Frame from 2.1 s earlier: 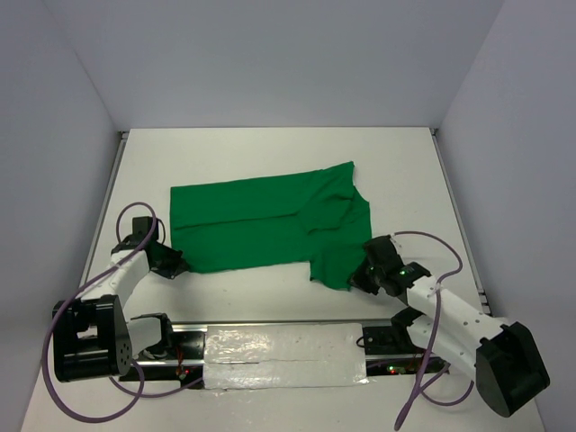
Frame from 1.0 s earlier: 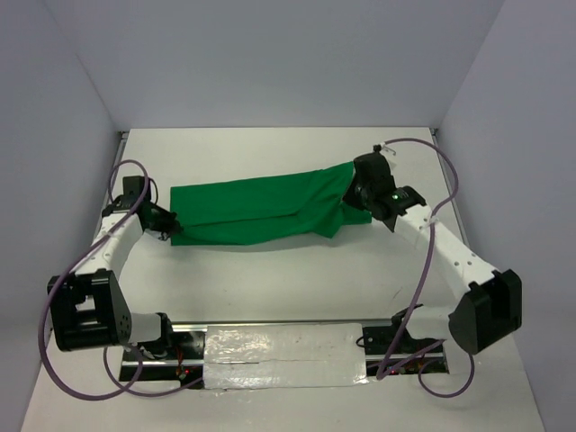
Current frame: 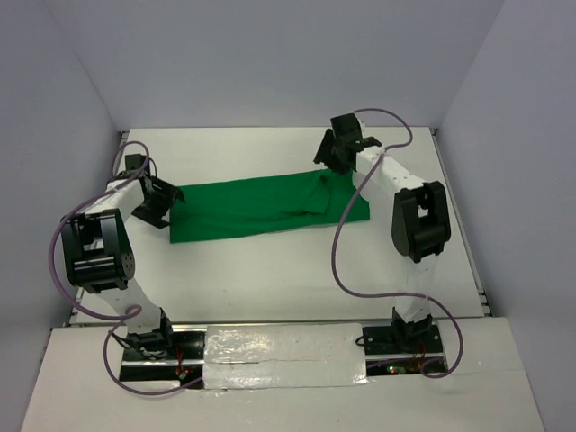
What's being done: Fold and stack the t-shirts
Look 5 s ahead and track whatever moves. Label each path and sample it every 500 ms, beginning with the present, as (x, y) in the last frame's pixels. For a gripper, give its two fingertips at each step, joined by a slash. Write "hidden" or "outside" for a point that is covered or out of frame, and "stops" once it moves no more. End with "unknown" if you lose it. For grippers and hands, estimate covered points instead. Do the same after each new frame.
green t-shirt: (272, 205) (272, 205) (272, 205) (272, 205) (272, 205) (272, 205) (262, 209) (243, 217) stops
robot's left gripper: (170, 223)/(182, 202) (155, 197)/(175, 176) (158, 214)/(179, 194) (158, 214)/(179, 194) (163, 217)/(185, 199) (197, 194)/(221, 185) (195, 223)/(217, 212) (231, 238)/(257, 228) (210, 201)/(232, 186) (215, 188)/(234, 175) (216, 180)/(235, 170)
robot's right gripper: (317, 162)/(332, 169) (319, 184)/(336, 192) (317, 204)/(328, 208) (311, 197)/(311, 197) (274, 173)/(295, 181) (350, 206)/(350, 206) (328, 198)/(328, 198) (321, 168)/(329, 175) (281, 250)/(296, 254) (258, 273)/(267, 273) (273, 268)/(273, 268)

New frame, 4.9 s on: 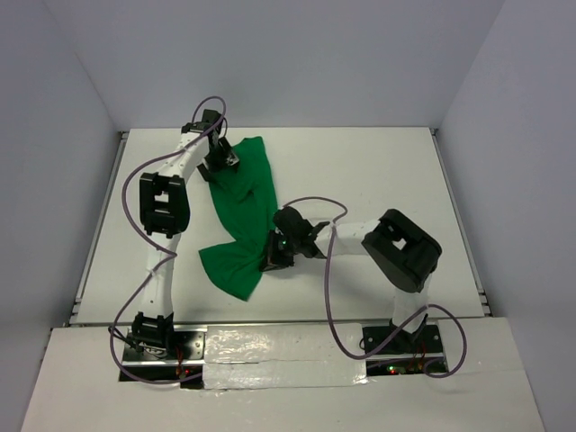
green t-shirt: (242, 216) (265, 218) (272, 216) stops
robot's left gripper: (215, 182)/(234, 171) (237, 170)/(256, 163) (246, 163)/(267, 157) (208, 158)/(233, 148) (198, 207)/(223, 198) (198, 207)/(223, 198) (204, 215)/(230, 206) (219, 228)/(243, 217) (255, 171)/(276, 162) (253, 169)/(272, 160) (254, 166)/(272, 156)
robot's right gripper: (262, 268)/(262, 268) (308, 265)/(308, 265) (310, 266)/(331, 266) (277, 267)/(292, 263) (280, 286)/(288, 283) (282, 288)/(282, 288) (280, 305)/(301, 293) (308, 243)/(317, 245) (302, 253)/(314, 255) (300, 286)/(301, 287) (313, 285)/(313, 285)

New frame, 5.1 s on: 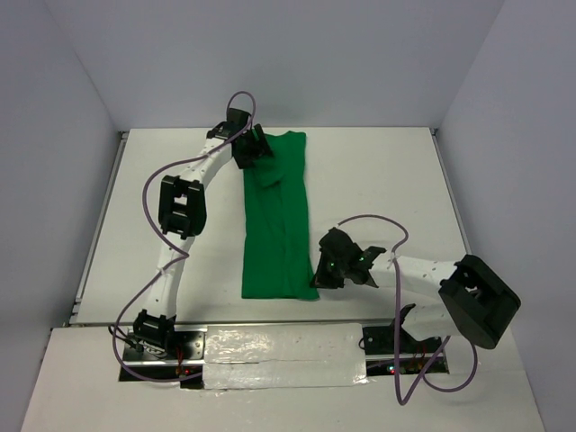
green t-shirt: (276, 216) (276, 216) (276, 216) (276, 216) (276, 216) (277, 214) (276, 197) (275, 186) stops
robot's left gripper: (254, 166)/(272, 156) (251, 167)/(272, 156) (215, 214)/(239, 201) (233, 295)/(253, 284) (246, 293)/(246, 293) (247, 285)/(247, 285) (250, 238)/(250, 238) (249, 190)/(249, 190) (246, 180)/(246, 180) (234, 182)/(255, 168) (225, 238)/(243, 223)
robot's right gripper: (312, 285)/(312, 285) (310, 283)/(318, 285) (315, 285)/(324, 286) (312, 287)/(320, 288) (316, 289)/(316, 289) (322, 280)/(322, 280) (317, 246)/(317, 246) (304, 202)/(304, 202) (302, 186)/(302, 186) (295, 183)/(319, 189) (309, 222)/(329, 229)

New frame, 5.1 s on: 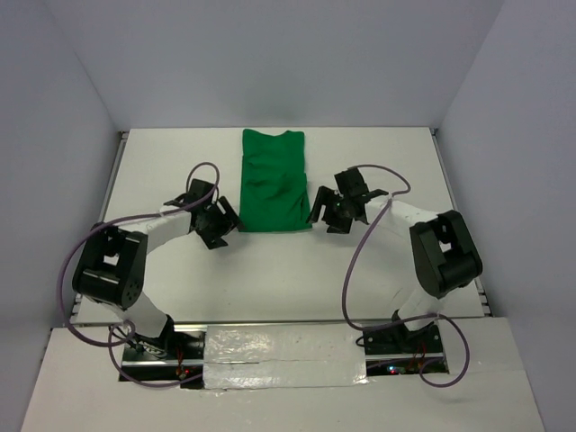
green t-shirt: (274, 183) (274, 183) (278, 193) (284, 216) (283, 201) (283, 197) (280, 189) (279, 182) stops
robot's left gripper: (227, 242)/(245, 228) (244, 229)/(245, 227) (243, 234)/(243, 234) (249, 262)/(249, 262) (248, 213)/(248, 213) (252, 173)/(252, 173) (252, 159)/(252, 159) (258, 150)/(258, 150) (260, 150)/(277, 138) (243, 160)/(264, 149) (249, 172)/(269, 164)
robot's right gripper: (307, 222)/(326, 230) (307, 224)/(311, 226) (316, 233)/(316, 233) (330, 256)/(330, 256) (327, 215)/(327, 215) (319, 182)/(319, 182) (314, 169)/(314, 169) (313, 161)/(313, 161) (320, 174)/(324, 176) (321, 158)/(331, 165) (301, 165)/(301, 165)

